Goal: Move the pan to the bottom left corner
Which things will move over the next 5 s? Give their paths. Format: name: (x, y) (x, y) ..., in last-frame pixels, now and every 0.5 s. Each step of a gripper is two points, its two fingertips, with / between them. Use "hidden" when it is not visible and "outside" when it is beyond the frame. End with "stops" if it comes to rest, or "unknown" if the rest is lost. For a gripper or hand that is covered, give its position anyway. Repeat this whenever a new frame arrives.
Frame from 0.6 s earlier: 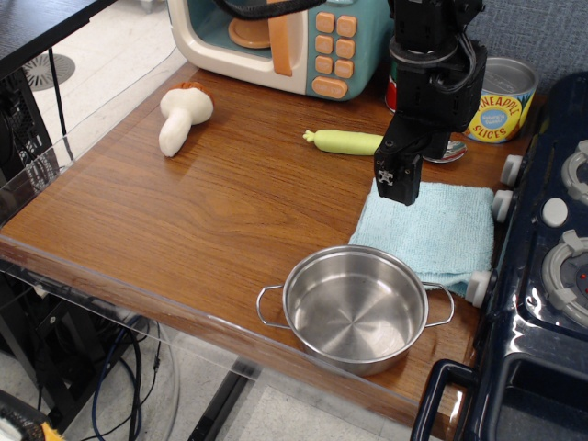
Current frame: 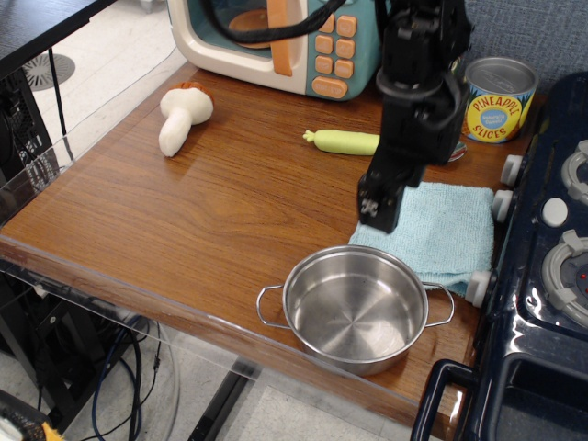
steel pan with two handles: (355, 310) (355, 310) (355, 310) (348, 305) (338, 299) (327, 292) (287, 266) (202, 213) (145, 201) (121, 208) (120, 205)
black robot gripper: (376, 231)/(390, 200) (370, 253)/(384, 223) (365, 275)/(377, 245) (354, 276)/(364, 251) (340, 264)/(347, 244) (326, 251)/(329, 237) (280, 225)/(280, 216) (189, 179)/(185, 171) (128, 173)/(122, 165) (105, 183)/(99, 175) (106, 188)/(97, 179)

